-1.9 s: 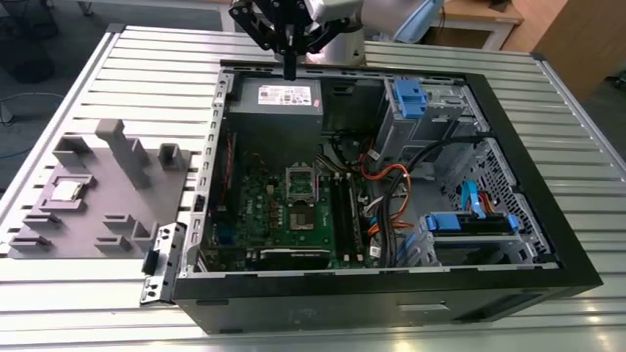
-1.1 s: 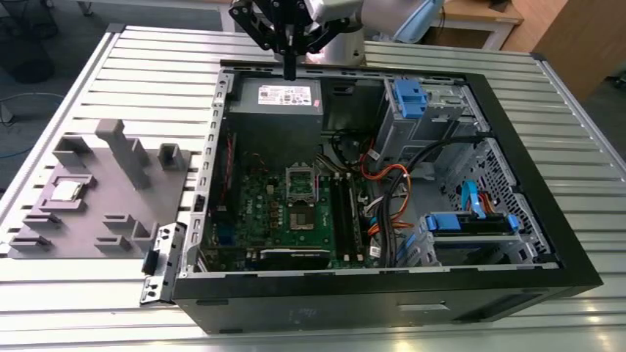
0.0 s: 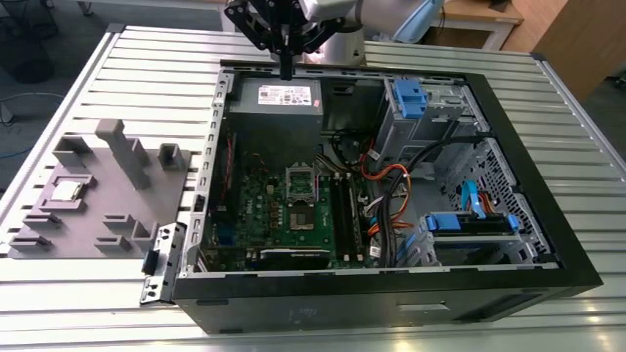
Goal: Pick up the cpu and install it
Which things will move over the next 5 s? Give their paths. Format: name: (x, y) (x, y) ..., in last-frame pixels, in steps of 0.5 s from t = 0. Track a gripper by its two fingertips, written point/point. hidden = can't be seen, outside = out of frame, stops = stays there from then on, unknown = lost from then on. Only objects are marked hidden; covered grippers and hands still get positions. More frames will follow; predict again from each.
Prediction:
gripper: (288, 81)/(288, 81) (286, 80)/(285, 80) (283, 80)/(282, 80) (280, 80)/(279, 80) (277, 80)/(277, 80) (276, 80)/(275, 80) (275, 80)/(274, 80) (272, 80)/(272, 80) (268, 80)/(267, 80) (261, 80)/(261, 80) (255, 80)/(254, 80)

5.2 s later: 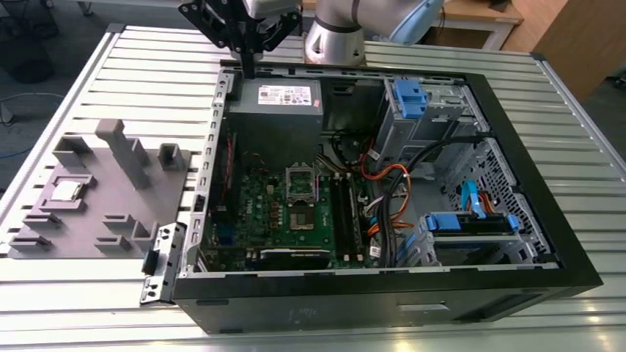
gripper: (253, 80)/(252, 80) (247, 80)/(246, 80) (241, 80)/(241, 80) (236, 80)/(235, 79) (230, 79)/(230, 79) (225, 79)/(224, 79) (220, 79)/(219, 79) (213, 79)/(213, 79) (204, 79)/(204, 79) (195, 79)/(194, 79) (186, 78)/(185, 78)

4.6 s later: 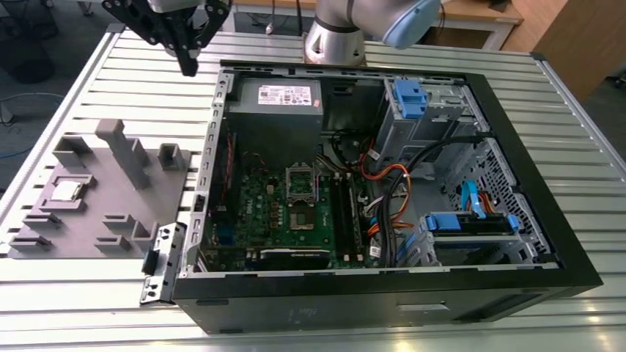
gripper: (193, 79)/(193, 79) (184, 78)/(184, 78) (175, 78)/(174, 78) (165, 78)/(165, 78) (156, 78)/(155, 78) (145, 78)/(144, 78) (131, 78)/(130, 78) (117, 79)/(116, 79) (106, 79)/(106, 79) stops

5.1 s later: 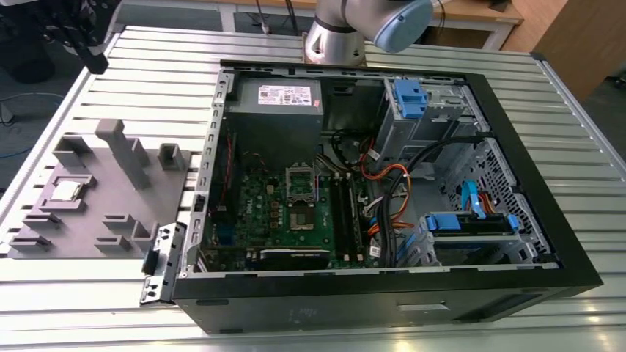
gripper: (102, 79)/(102, 79) (102, 79)/(101, 79) (101, 79)/(100, 79) (99, 79)/(99, 79) (99, 79)/(98, 79) (98, 79)/(98, 79) (98, 79)/(98, 79) (97, 80)/(97, 80) (92, 83)/(92, 83) (84, 87)/(84, 87) (79, 92)/(79, 92)

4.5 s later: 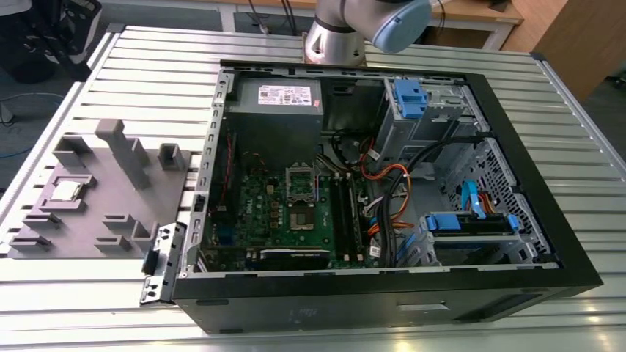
gripper: (84, 87)/(84, 87) (79, 92)/(79, 92) (74, 99)/(74, 99) (71, 109)/(70, 109) (67, 114)/(67, 114) (61, 119)/(61, 119) (60, 120)/(60, 120) (57, 121)/(57, 121) (51, 122)/(50, 122) (50, 122)/(50, 122) (50, 127)/(49, 127)

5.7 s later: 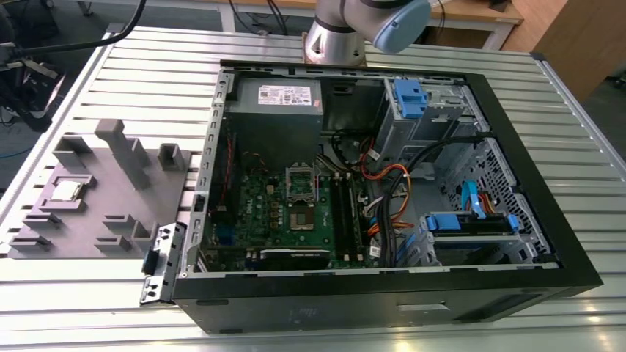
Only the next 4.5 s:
gripper: (48, 138)/(47, 138) (47, 139)/(46, 139) (46, 139)/(46, 139) (46, 139)/(46, 139) (45, 142)/(45, 142) (44, 147)/(44, 147) (44, 152)/(44, 152) (45, 157)/(44, 157) (46, 162)/(46, 162) (48, 167)/(48, 167)

